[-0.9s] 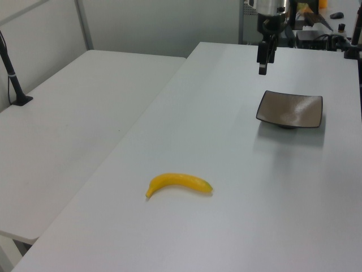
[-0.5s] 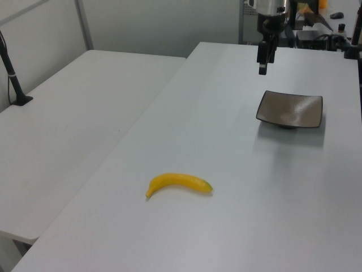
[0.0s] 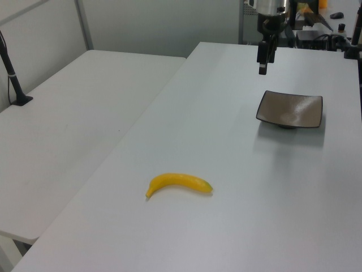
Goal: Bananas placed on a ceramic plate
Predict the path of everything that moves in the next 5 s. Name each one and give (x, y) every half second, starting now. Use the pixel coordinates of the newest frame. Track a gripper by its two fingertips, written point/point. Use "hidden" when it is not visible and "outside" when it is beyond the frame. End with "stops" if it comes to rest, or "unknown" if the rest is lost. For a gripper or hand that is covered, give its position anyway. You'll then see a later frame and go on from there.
yellow banana: (179, 182) (179, 182) (179, 182) (179, 182) (179, 182) (179, 182) (178, 179) (181, 166) (203, 142) (229, 110) (272, 82)
gripper: (270, 64)/(263, 74) (270, 64)/(262, 75) (248, 87)/(237, 97) (220, 116)/(207, 127) (199, 142)/(186, 154) (194, 167)/(181, 182) (186, 176)/(182, 182) (185, 166)/(180, 171) (208, 141)/(206, 147) (234, 106)/(233, 111) (274, 79)/(276, 84)

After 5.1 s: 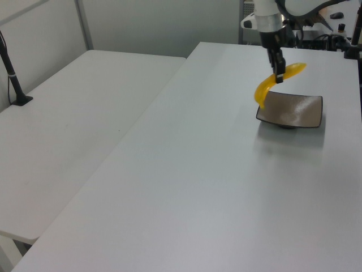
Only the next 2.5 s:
yellow banana: (277, 79) (287, 97) (291, 108) stops
gripper: (277, 78)/(279, 83) (294, 79)/(297, 83) (289, 74)/(295, 84) (280, 69)/(278, 78) (263, 64)/(258, 75) (265, 66)/(260, 79)

